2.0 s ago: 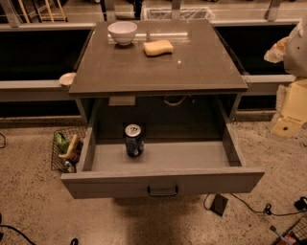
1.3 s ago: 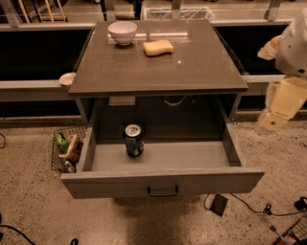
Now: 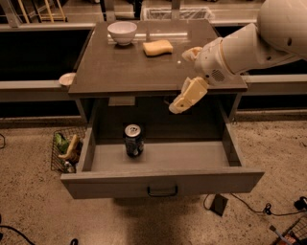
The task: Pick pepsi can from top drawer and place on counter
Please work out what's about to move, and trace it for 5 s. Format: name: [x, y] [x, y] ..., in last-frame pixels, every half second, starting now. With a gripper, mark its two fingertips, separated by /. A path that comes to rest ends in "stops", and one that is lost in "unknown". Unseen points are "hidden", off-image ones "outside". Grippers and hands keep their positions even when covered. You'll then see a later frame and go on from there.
blue pepsi can: [134, 141] [134, 141] [134, 141] [134, 141] [134, 141] [134, 141] [134, 141] [134, 141] [136, 139] [140, 133] [149, 121]
robot gripper: [171, 110]/[183, 56] [165, 122]/[177, 69] [156, 143]/[168, 93] [147, 155]/[161, 109] [139, 160]/[156, 117] [135, 159]/[154, 120] [130, 157]/[152, 121] [128, 154]/[147, 121] [129, 147]/[144, 123] [132, 139]/[146, 121] [141, 127]/[155, 108]

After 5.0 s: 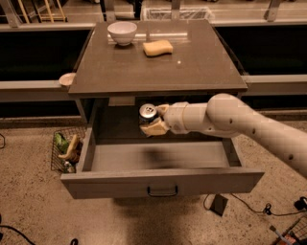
blue pepsi can: [149, 121] [155, 113] [159, 103] [161, 77] [161, 64] [157, 55] [149, 42] [140, 49] [139, 54] [140, 56] [141, 57]
robot gripper: [141, 127]/[155, 108] [146, 120]/[161, 99] [150, 111]/[166, 88] [153, 88]/[169, 60] [153, 75]/[169, 46] [150, 65]/[165, 38] [142, 50]/[156, 25] [133, 56]/[147, 34] [132, 59]/[146, 40] [133, 60]/[147, 43] [133, 60]/[147, 44]

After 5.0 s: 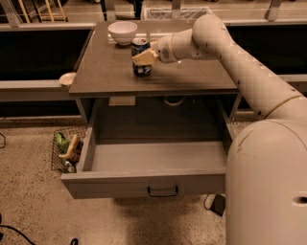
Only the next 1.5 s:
robot gripper: [133, 60]/[147, 44] [133, 64]/[150, 44] [135, 67]/[155, 45] [136, 69]/[158, 46]

